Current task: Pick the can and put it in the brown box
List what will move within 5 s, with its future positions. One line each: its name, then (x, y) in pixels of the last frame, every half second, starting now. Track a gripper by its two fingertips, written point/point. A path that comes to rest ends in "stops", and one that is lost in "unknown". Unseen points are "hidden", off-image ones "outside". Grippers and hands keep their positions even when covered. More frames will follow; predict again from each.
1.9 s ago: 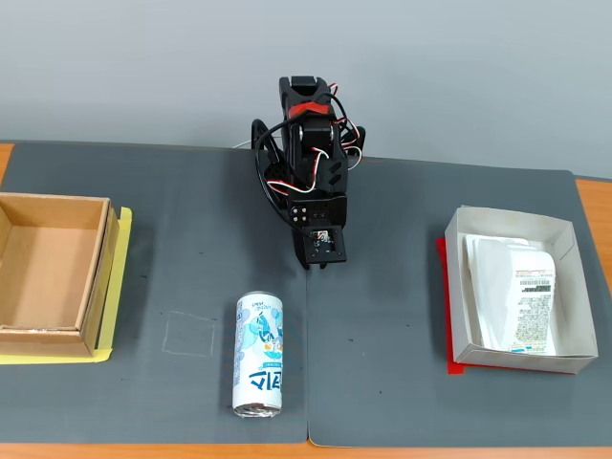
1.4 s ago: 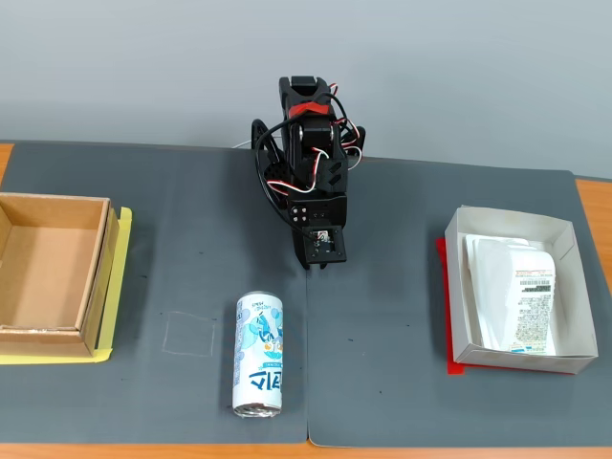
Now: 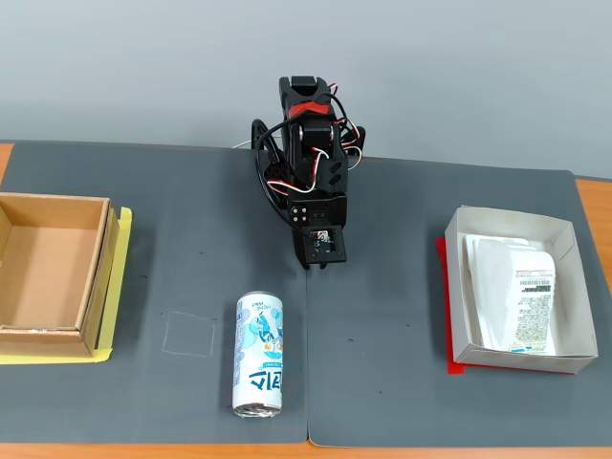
gripper: (319, 270)/(311, 270) (319, 270)/(311, 270) (319, 271)/(311, 270) (322, 268)/(314, 268) (310, 286)/(300, 285) (303, 314)/(256, 307) (309, 339)/(250, 331) (291, 350)/(234, 340) (288, 356)/(233, 348) (276, 357)/(222, 349) (273, 361)/(250, 357)

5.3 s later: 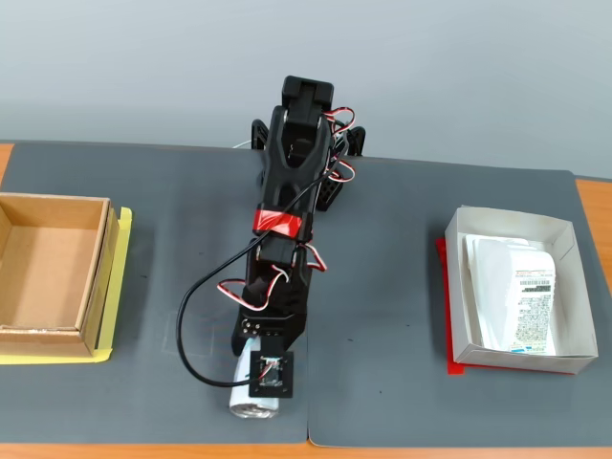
white and blue drink can: (263, 356) (177, 313) (91, 270) (6, 228) (2, 237) (14, 240) (51, 274) (37, 270) (34, 269) stops
gripper: (273, 360)/(251, 356) (210, 334)/(184, 333) (78, 242)/(51, 231) (7, 241)/outside (1, 249)/outside (1, 248)/outside (48, 253)/(2, 226) (131, 254)/(84, 234) (238, 263)/(224, 259) (313, 258)/(312, 258) (311, 271)/(310, 270)

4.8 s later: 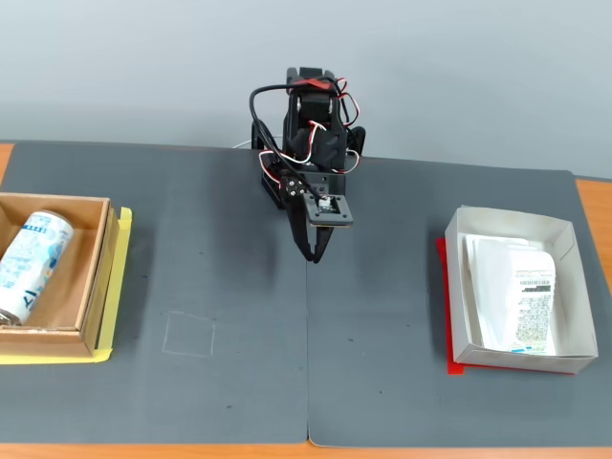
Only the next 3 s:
gripper: (312, 263)/(312, 263) (308, 279)/(308, 279) (307, 270)/(307, 270) stops

